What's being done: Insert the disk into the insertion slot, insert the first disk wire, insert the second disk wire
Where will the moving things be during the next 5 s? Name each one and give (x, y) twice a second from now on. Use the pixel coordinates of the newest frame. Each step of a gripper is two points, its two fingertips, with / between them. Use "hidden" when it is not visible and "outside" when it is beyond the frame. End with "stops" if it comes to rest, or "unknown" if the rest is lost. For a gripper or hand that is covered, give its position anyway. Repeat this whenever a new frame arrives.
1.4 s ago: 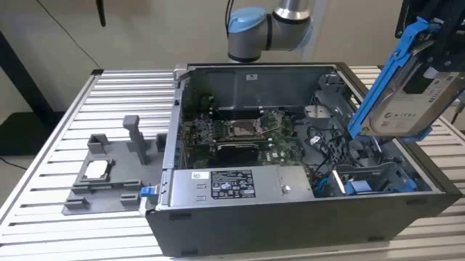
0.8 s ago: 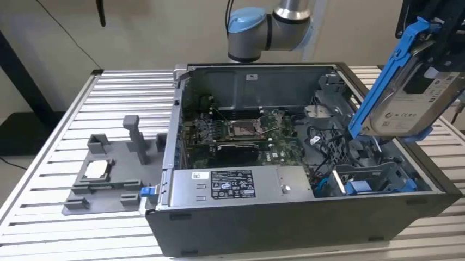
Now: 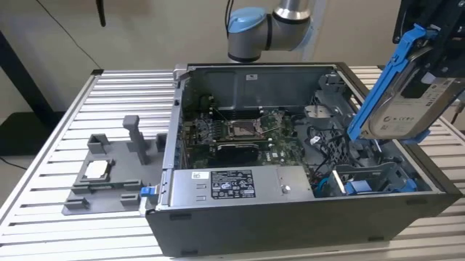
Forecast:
hard disk in blue caddy: (417, 91) (415, 95) (414, 99) (412, 104) (411, 108) (409, 113) (408, 119) (406, 124) (404, 129) (401, 133) (397, 137)
gripper: (397, 86)/(409, 96) (395, 91)/(406, 101) (393, 93)/(405, 104) (392, 96)/(403, 107) (391, 102)/(402, 113) (392, 109)/(403, 120) (393, 113)/(405, 125) (392, 119)/(403, 131) (389, 124)/(400, 136) (385, 129)/(396, 141) (381, 131)/(391, 142)

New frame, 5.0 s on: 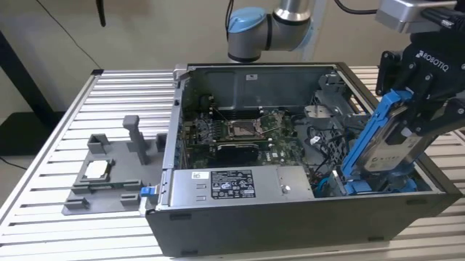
hard disk in blue caddy: (397, 137) (394, 141) (390, 145) (387, 149) (384, 152) (381, 156) (380, 160) stops
gripper: (381, 131)/(391, 142) (379, 135)/(389, 146) (376, 138)/(386, 150) (372, 141)/(381, 153) (369, 145)/(378, 156) (367, 148)/(375, 160) (367, 148)/(375, 160) (365, 146)/(377, 162) (365, 145)/(378, 163) (364, 144)/(379, 163) (362, 140)/(380, 164)

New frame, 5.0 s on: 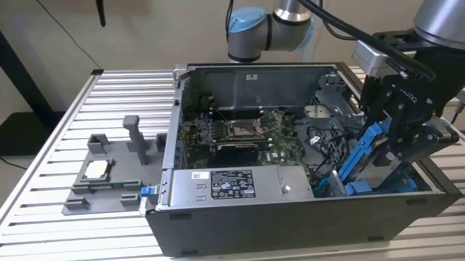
hard disk in blue caddy: (379, 161) (373, 171) (367, 181) (361, 191) stops
gripper: (362, 140)/(380, 164) (362, 144)/(373, 159) (360, 145)/(368, 157) (360, 141)/(370, 157) (364, 138)/(375, 154) (370, 137)/(381, 153) (376, 135)/(387, 150) (376, 134)/(388, 149) (377, 134)/(390, 149) (381, 133)/(394, 148) (382, 135)/(393, 148)

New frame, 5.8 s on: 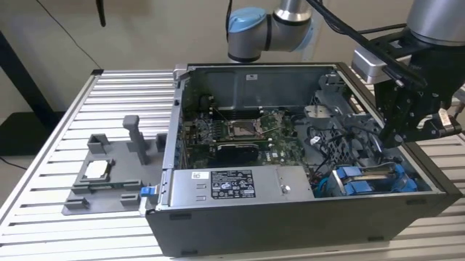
gripper: (386, 141)/(390, 145) (387, 143)/(391, 147) (388, 145)/(392, 149) (387, 146)/(391, 150) (387, 147)/(391, 152) (386, 150)/(390, 154) (386, 152)/(389, 156) (385, 154)/(388, 158) (384, 156)/(387, 160) (384, 158)/(387, 162) (382, 160)/(385, 165)

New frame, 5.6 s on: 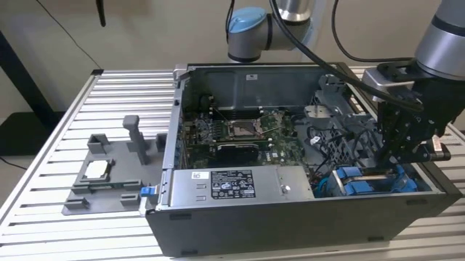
gripper: (381, 163)/(384, 167) (380, 163)/(382, 167) (381, 163)/(383, 168) (382, 165)/(385, 169) (382, 161)/(387, 169) (388, 152)/(394, 160) (390, 147)/(396, 155) (390, 146)/(396, 154) (385, 143)/(390, 151) (379, 140)/(385, 147) (372, 136)/(377, 143)

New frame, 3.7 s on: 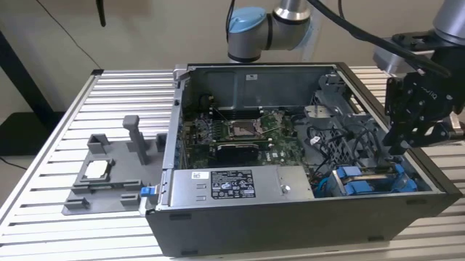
gripper: (388, 145)/(394, 153) (382, 142)/(388, 149) (376, 138)/(382, 146) (369, 134)/(374, 142) (361, 131)/(366, 138) (354, 129)/(359, 137) (348, 129)/(353, 136) (345, 130)/(350, 137) (343, 131)/(348, 138) (340, 131)/(345, 138) (339, 133)/(341, 137)

